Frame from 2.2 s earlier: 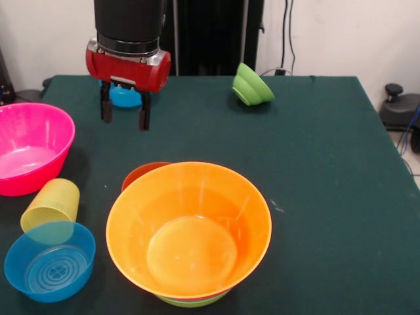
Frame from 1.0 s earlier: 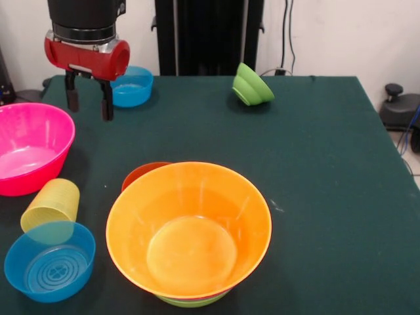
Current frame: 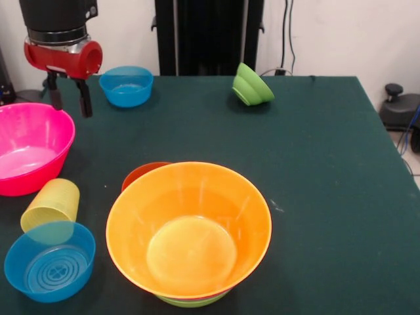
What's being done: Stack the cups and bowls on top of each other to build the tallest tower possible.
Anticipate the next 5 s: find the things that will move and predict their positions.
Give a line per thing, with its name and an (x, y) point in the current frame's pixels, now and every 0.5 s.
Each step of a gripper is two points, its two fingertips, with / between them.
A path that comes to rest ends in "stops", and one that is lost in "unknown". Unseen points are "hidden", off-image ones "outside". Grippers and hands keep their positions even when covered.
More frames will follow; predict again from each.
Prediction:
gripper: (85, 118)/(64, 113) (82, 121)/(61, 115) (96, 131)/(73, 127) (112, 147)/(90, 143) (118, 150)/(96, 146) (113, 148)/(91, 144) (100, 139)/(76, 134) (86, 126)/(63, 122) (63, 123)/(42, 119) (70, 127)/(48, 123) (87, 132)/(63, 128)

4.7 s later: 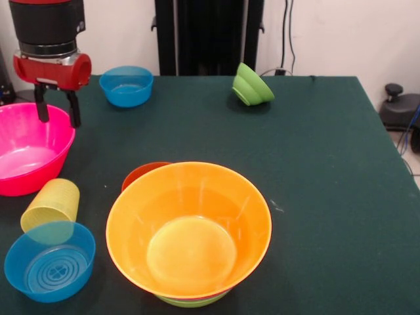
gripper: (74, 129)/(52, 125) (89, 132)/(66, 129) (89, 132)/(66, 129) (89, 132)/(65, 128) (81, 124)/(56, 119) (66, 142)/(38, 136) (77, 173)/(46, 167) (95, 193)/(65, 188) (80, 212)/(49, 206) (81, 210)/(51, 204) (70, 210)/(41, 204)

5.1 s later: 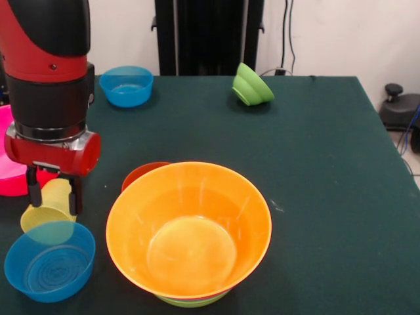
yellow cup: (51, 210) (52, 209) (52, 209) (39, 209) (37, 208) (41, 208) stops
gripper: (75, 215)/(46, 209) (96, 219)/(70, 213) (100, 219)/(73, 213) (84, 200)/(59, 195) (73, 173)/(49, 169) (67, 164)/(42, 158) (63, 160)/(40, 148) (46, 163)/(27, 148) (30, 171)/(4, 165) (43, 178)/(11, 181) (54, 182)/(22, 186)

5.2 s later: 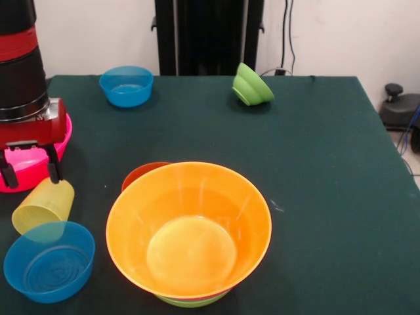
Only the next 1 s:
gripper: (56, 183)/(24, 187) (63, 188)/(31, 193) (78, 191)/(48, 202)

